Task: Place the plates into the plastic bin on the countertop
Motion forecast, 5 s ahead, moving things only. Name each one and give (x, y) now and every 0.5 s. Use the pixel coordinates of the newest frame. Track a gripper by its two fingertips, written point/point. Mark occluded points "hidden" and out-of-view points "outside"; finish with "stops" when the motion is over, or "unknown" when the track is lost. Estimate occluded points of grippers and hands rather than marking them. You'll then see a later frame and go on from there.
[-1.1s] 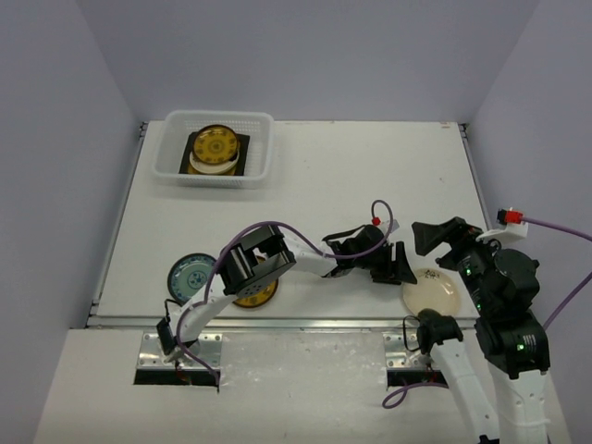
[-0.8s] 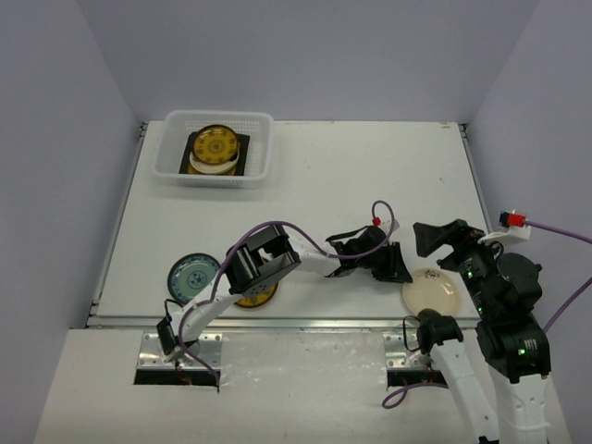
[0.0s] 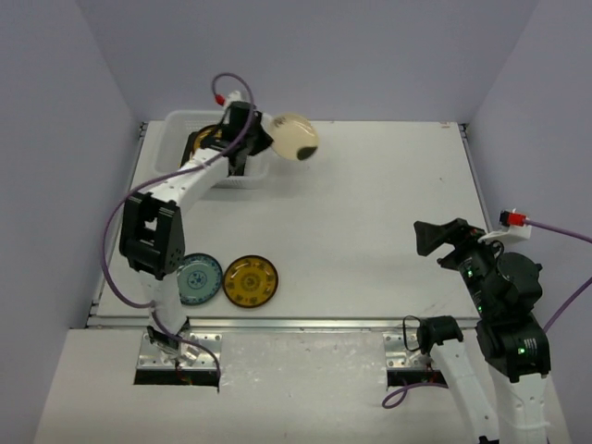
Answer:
cream plate with dark patch: (293, 137) (244, 133) (215, 139) (214, 150) stops
yellow patterned plate: (251, 281) (251, 281) (251, 281) (251, 281) (251, 281) (251, 281) (250, 281) (263, 274) (287, 253) (275, 206) (228, 158)
left gripper: (273, 141)/(270, 143) (224, 135)/(222, 139) (197, 142)/(194, 146) (197, 154)/(194, 157) (196, 143)/(187, 158) (191, 134)/(177, 163) (198, 174)/(189, 194) (222, 202)/(207, 216) (259, 220)/(247, 229) (261, 205)/(256, 210) (217, 160)/(213, 165)
right gripper: (414, 223)/(420, 255) (413, 221)/(419, 252) (412, 219)/(417, 250) (411, 219)/(416, 250) (382, 228)/(395, 251) (311, 257)/(332, 262) (273, 270)/(284, 271) (282, 262)/(287, 265) (308, 242)/(312, 246) (329, 224)/(341, 232) (340, 228)/(362, 240)

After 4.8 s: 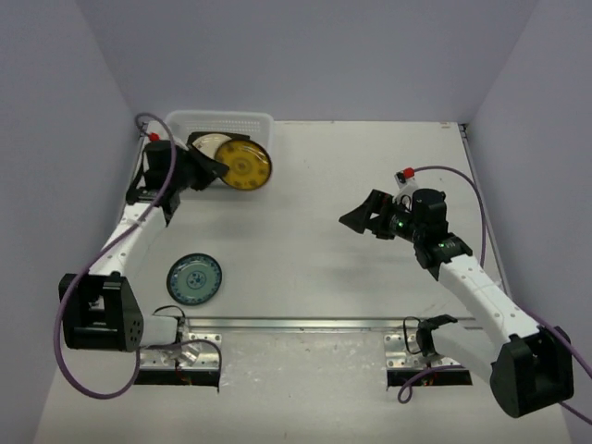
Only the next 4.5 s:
yellow patterned plate: (242, 165) (207, 147) (209, 152) stops
blue patterned plate: (195, 278) (195, 278) (195, 278) (195, 278) (195, 278) (230, 280) (282, 223) (247, 174) (211, 144) (211, 148)
left gripper: (229, 167)/(225, 173) (198, 148)/(195, 153) (203, 132)/(182, 163) (196, 138)/(177, 165) (196, 177)/(188, 199) (211, 190)/(201, 207) (273, 222)/(268, 226) (236, 176)/(231, 181) (205, 139)/(200, 144) (200, 129)/(181, 149)
right gripper: (339, 220)/(362, 233) (342, 241)/(364, 250) (322, 251)/(347, 256) (254, 268)/(277, 267) (212, 274)/(219, 276) (252, 275)/(257, 278) (305, 218)/(310, 222) (328, 214)/(348, 223) (344, 225)/(366, 237) (351, 222)/(371, 233)

